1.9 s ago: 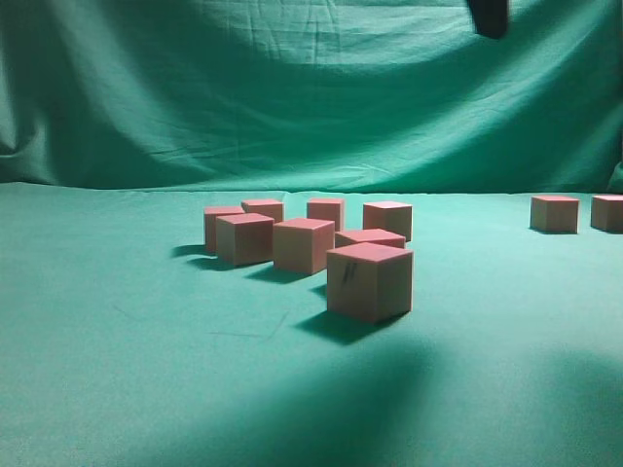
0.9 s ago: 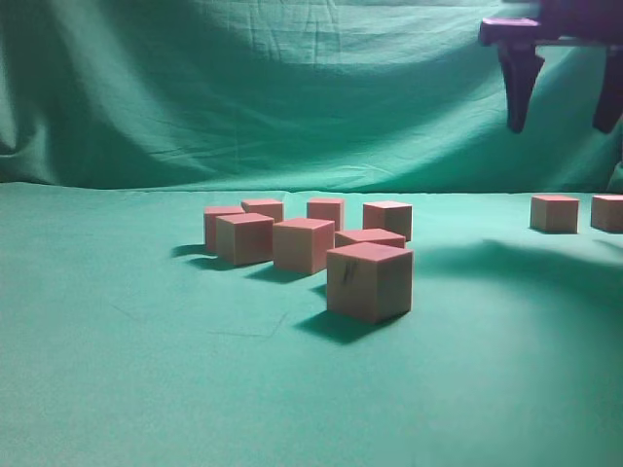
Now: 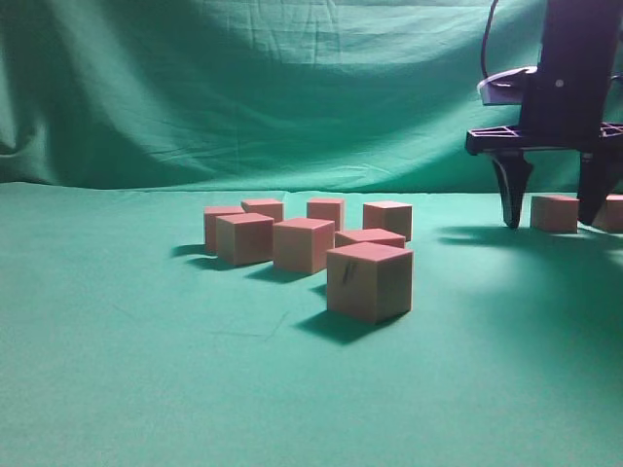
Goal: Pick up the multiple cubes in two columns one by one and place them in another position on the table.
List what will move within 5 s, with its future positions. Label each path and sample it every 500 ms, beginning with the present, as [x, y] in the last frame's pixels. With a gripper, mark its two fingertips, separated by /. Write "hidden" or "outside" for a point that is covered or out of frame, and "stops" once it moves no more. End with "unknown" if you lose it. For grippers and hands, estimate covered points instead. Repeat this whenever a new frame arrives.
pink cube: [554, 214] [550, 191] [528, 45] [384, 37] [240, 30] [223, 119] [237, 188] [253, 256] [249, 287] [248, 291] [253, 293]
black robot gripper: [512, 228]/[585, 225] [528, 204]/[569, 200] [504, 56]/[548, 54] [350, 56]/[416, 49] [196, 55]/[284, 43] [186, 166]/[259, 140] [211, 231]/[260, 209] [232, 299]/[273, 272] [226, 329]/[268, 300] [223, 336]/[269, 303] [225, 344]/[276, 301]

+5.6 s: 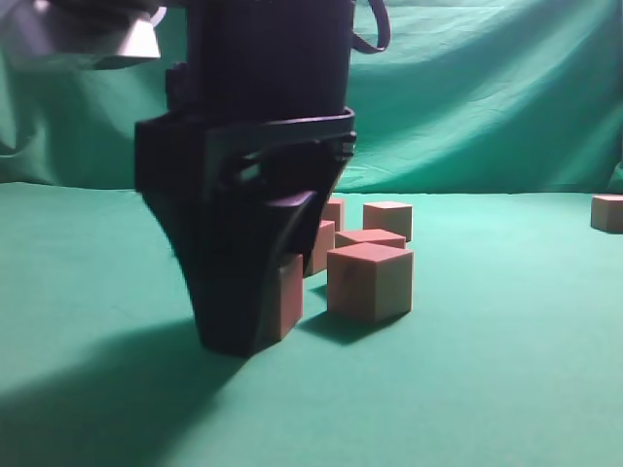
pink cube: [611, 213] [611, 213] [611, 213] [611, 213] [611, 213] [611, 213] [611, 213] [611, 212] [609, 197] [549, 9] hidden
black robot gripper: [228, 353]/[284, 299] outside outside outside outside [588, 161]/[621, 161] [583, 191]/[621, 190] [578, 225]/[621, 224] [587, 211]/[621, 208] [524, 18]/[575, 10] outside

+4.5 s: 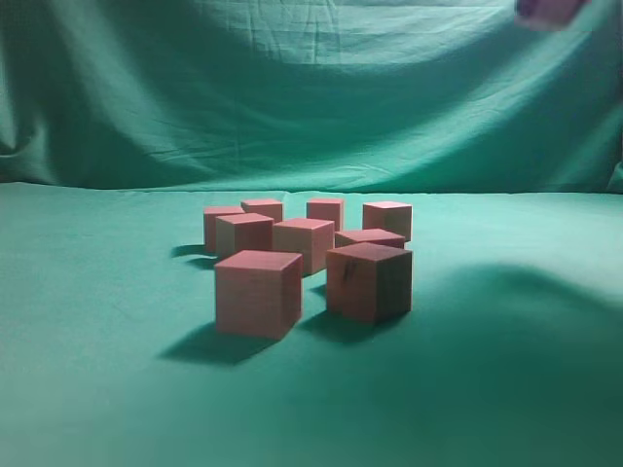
pink cube: [549, 9] hidden hidden [130, 85] [137, 175] [149, 260] [153, 281] stops
black robot gripper: [524, 18]/[575, 10] outside outside [86, 117]/[170, 105] [96, 207]/[174, 191] [111, 291]/[184, 273] [116, 312]/[189, 293] [82, 289]/[224, 251] outside outside outside

